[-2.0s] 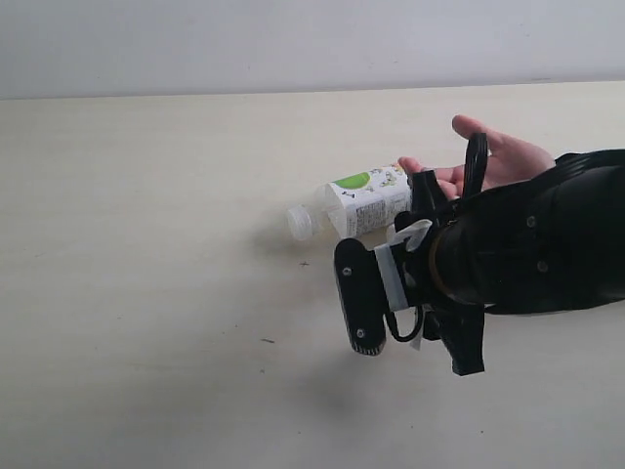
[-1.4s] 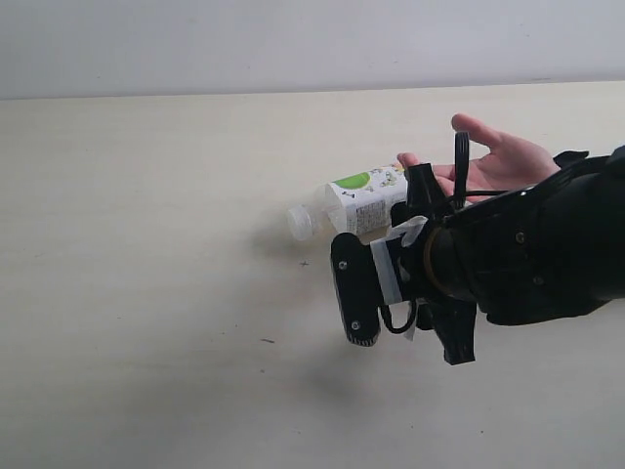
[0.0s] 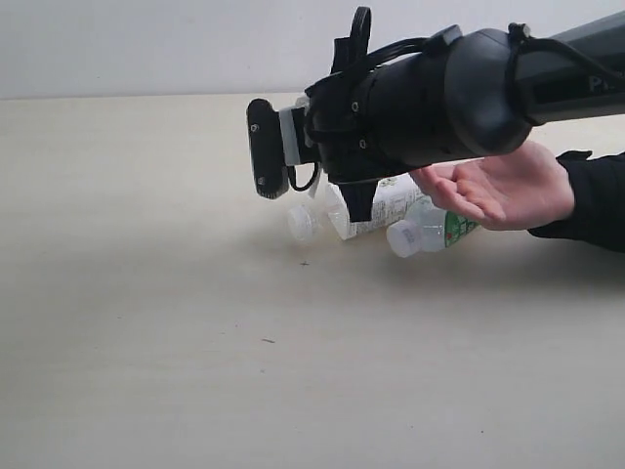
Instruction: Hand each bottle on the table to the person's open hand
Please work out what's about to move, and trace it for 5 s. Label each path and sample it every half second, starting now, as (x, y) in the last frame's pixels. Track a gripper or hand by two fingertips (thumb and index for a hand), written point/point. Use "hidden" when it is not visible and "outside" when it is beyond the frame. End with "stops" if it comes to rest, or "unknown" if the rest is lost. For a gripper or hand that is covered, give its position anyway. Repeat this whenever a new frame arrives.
clear bottle with white butterfly label: (362, 202) (362, 202) (362, 202) (362, 202) (362, 202) (362, 201) (361, 197) (360, 191) (345, 147) (352, 97) (401, 76)
person's hand: (468, 133)/(408, 168) (467, 141)/(404, 173) (459, 134)/(404, 180) (455, 136)/(402, 185) (453, 139)/(401, 186) (454, 137)/(401, 186) (455, 136)/(401, 185) (457, 136)/(403, 187) (457, 143)/(404, 195) (456, 148)/(404, 200) (454, 149)/(401, 198)
robot's right gripper: (351, 156)/(347, 108) (368, 136)/(366, 75) (364, 137)/(370, 81) (366, 179)/(357, 123) (364, 202)/(345, 145) (368, 219)/(345, 165) (359, 231)/(336, 180) (350, 223)/(332, 176) (335, 180)/(319, 131) (296, 109)/(307, 46) (323, 48)/outside

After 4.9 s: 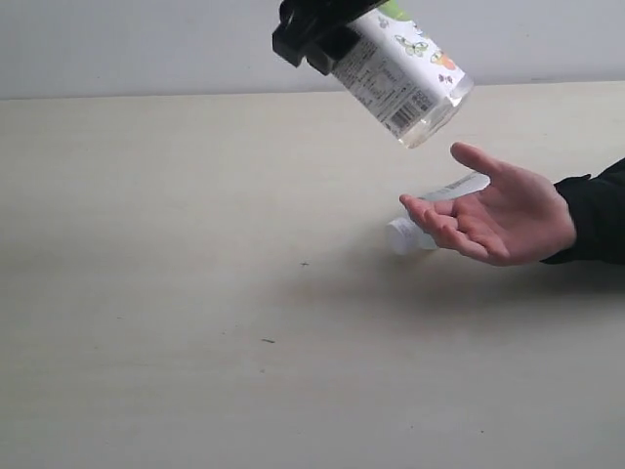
clear bottle with white butterfly label: (387, 61) (457, 136) (516, 199) (525, 215) (517, 216) (511, 210) (508, 211) (508, 213) (562, 135) hidden hidden
person's hand: (453, 149)/(401, 198) (456, 149)/(402, 198) (462, 151)/(402, 200) (475, 160)/(402, 203) (487, 162)/(406, 192) (505, 165)/(410, 182) (514, 171)/(411, 182) (519, 174)/(412, 182) (561, 73)/(491, 91) outside outside
robot's right gripper: (322, 64)/(372, 4) (454, 108)/(531, 80) (451, 188)/(520, 166) (465, 213)/(532, 194) (454, 205)/(518, 187) (451, 200)/(513, 183) (443, 199)/(515, 179) (446, 166)/(521, 147) (552, 41)/(554, 41) outside outside

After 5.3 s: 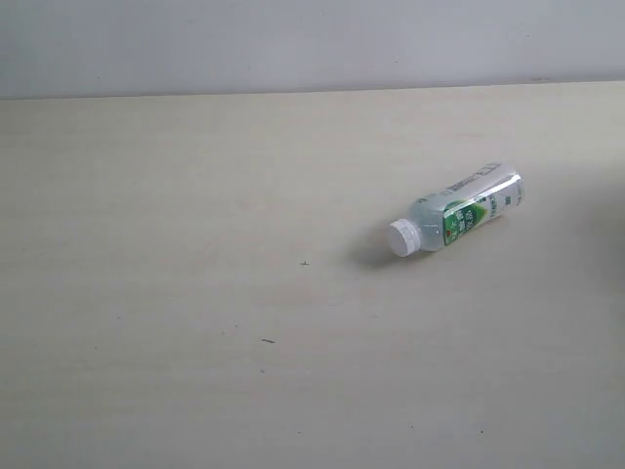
person's hand: outside outside outside outside outside (478, 106)/(393, 190) (470, 128)/(391, 216) (478, 133)/(394, 224) (450, 143)/(387, 217) (436, 157)/(383, 218) (431, 173)/(387, 226)
robot's right gripper: outside outside outside outside outside outside outside outside (505, 33)/(518, 33) (461, 67)/(527, 70) (422, 148)/(495, 179)

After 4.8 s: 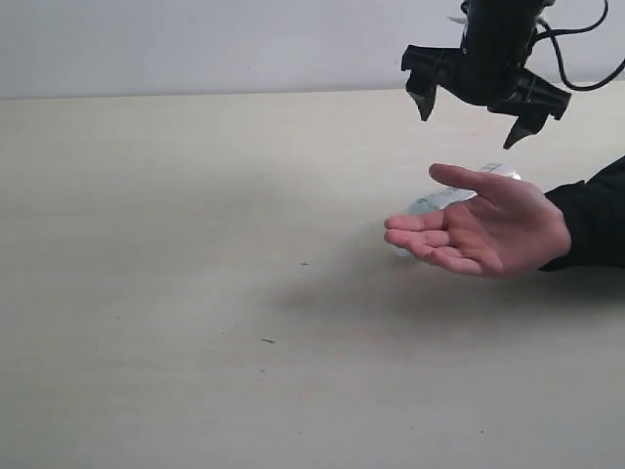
bottle with green and white label: (459, 209) (454, 206) (448, 203) (435, 179) (417, 140) (413, 68) (464, 92) (517, 191) (506, 209) (495, 226) (495, 225)
person's hand: (432, 170)/(387, 223) (430, 177)/(387, 231) (428, 184)/(387, 240) (427, 186)/(386, 240) (426, 186)/(384, 234) (424, 178)/(383, 216) (428, 167)/(383, 200) (432, 166)/(386, 199) (442, 155)/(393, 193) (452, 144)/(401, 186) (462, 132)/(410, 177)
robot's right gripper: (428, 114)/(506, 140) (419, 163)/(490, 195) (415, 198)/(485, 226) (418, 195)/(462, 214) (395, 144)/(440, 161) (376, 60)/(426, 65) (414, 93)/(470, 86) (462, 195)/(521, 184) (450, 234)/(504, 223) (446, 236)/(500, 225) (430, 239)/(508, 223)

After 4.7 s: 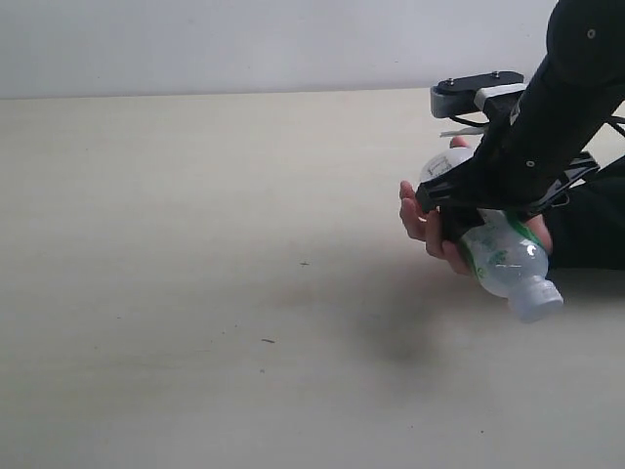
bottle with green and white label: (490, 233) (499, 221) (507, 209) (543, 162) hidden hidden hidden hidden hidden hidden hidden
person's hand: (456, 140)/(404, 184) (465, 126)/(413, 173) (475, 113)/(422, 161) (516, 70)/(458, 115) outside outside outside outside outside outside outside
robot's right gripper: (444, 237)/(502, 224) (430, 233)/(511, 217) (470, 139)/(566, 116) (618, 59)/outside outside outside outside outside outside outside outside

